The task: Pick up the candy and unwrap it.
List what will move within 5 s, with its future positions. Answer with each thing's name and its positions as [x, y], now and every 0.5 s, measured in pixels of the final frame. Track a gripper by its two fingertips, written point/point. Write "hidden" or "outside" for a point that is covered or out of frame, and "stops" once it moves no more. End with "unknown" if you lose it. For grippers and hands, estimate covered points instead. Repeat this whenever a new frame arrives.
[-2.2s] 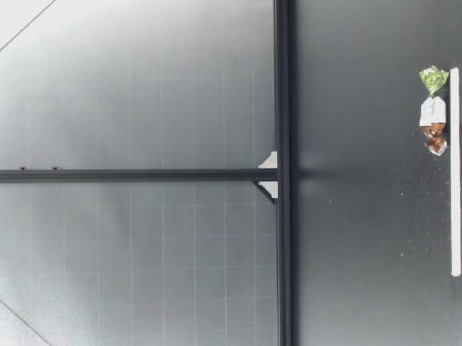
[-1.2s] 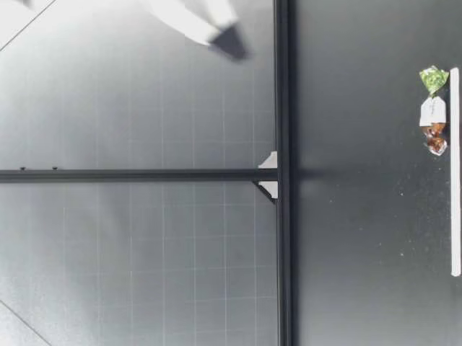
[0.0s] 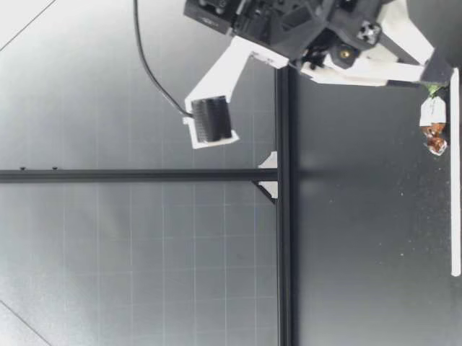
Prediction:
green, white and brown candy wrapper: [433, 112] [436, 115] [354, 131] [232, 156] [182, 181] [177, 183] [173, 179] [166, 175] [159, 170] stops
robot's left gripper: outside outside outside [178, 298]/[185, 321] [162, 242]/[174, 255] [168, 238]/[171, 240] [161, 257]/[161, 257] [154, 233]/[154, 233] [156, 249]/[156, 249] [156, 241]/[156, 241] [156, 241]/[156, 241]
robot's right gripper: [416, 71]/[379, 78] [406, 75]/[398, 76] [332, 93]/[331, 93] [202, 103]/[203, 103] [158, 126]/[160, 125] [156, 128]/[157, 127] [147, 103]/[149, 103] [134, 130]/[135, 129] [124, 94]/[126, 94] [128, 110]/[129, 110] [116, 113]/[124, 117]

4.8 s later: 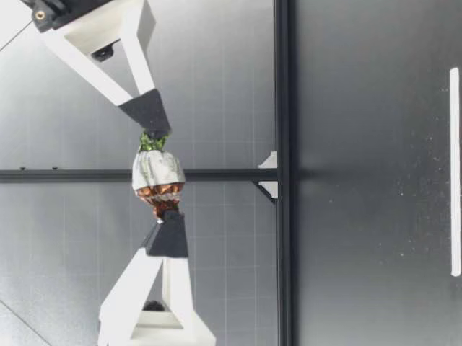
green, white and brown candy wrapper: [158, 174] [146, 174] [134, 177] [141, 182] [149, 187] [157, 196] [159, 204] [172, 208] [196, 199] [223, 184] [239, 178]
robot's left gripper: [156, 241]/[156, 241] [143, 243]/[143, 243] [123, 262]/[123, 262] [124, 262]/[124, 262] [121, 263]/[121, 263] [123, 270]/[123, 270] [121, 272]/[121, 272] [123, 274]/[124, 275] [151, 279]/[204, 306] [235, 226]/[217, 225] [233, 218]/[217, 210]
robot's right gripper: [120, 113]/[122, 114] [96, 97]/[123, 114] [15, 108]/[91, 118] [16, 133]/[111, 150] [33, 136]/[132, 158] [88, 144]/[152, 155] [117, 151]/[137, 155] [145, 158]/[145, 158] [155, 150]/[155, 150] [190, 152]/[190, 152] [197, 151]/[197, 151]

